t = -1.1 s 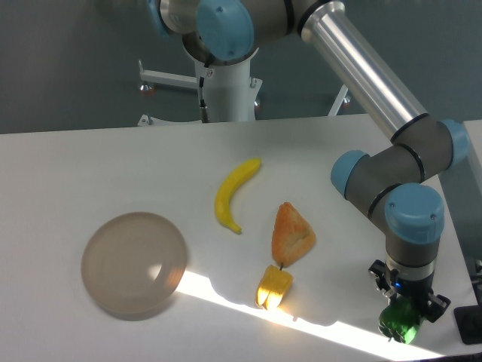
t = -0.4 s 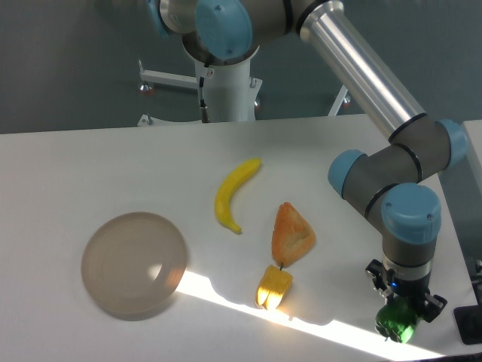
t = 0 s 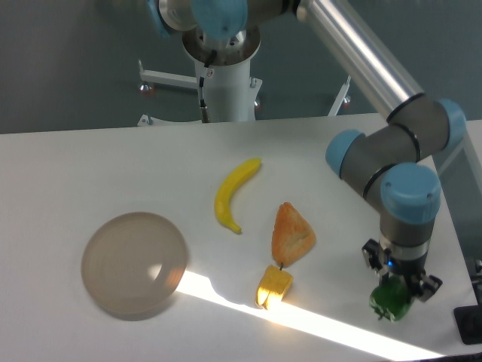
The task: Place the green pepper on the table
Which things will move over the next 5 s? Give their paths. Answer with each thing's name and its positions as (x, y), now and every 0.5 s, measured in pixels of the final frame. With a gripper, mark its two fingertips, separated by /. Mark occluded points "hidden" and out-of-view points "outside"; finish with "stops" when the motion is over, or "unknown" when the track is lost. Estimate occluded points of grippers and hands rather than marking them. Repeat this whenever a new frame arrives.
green pepper: (391, 299) (390, 256) (384, 219) (354, 203) (338, 196) (331, 195) stops
gripper: (406, 300)/(386, 287) (407, 253)/(390, 240) (403, 218)/(388, 205) (370, 202)/(357, 189) (346, 193)/(334, 181) (344, 195)/(334, 182) (343, 195)/(332, 182) (353, 199)/(330, 173) (360, 199)/(336, 172) (381, 200)/(352, 174) (390, 230)/(354, 204)

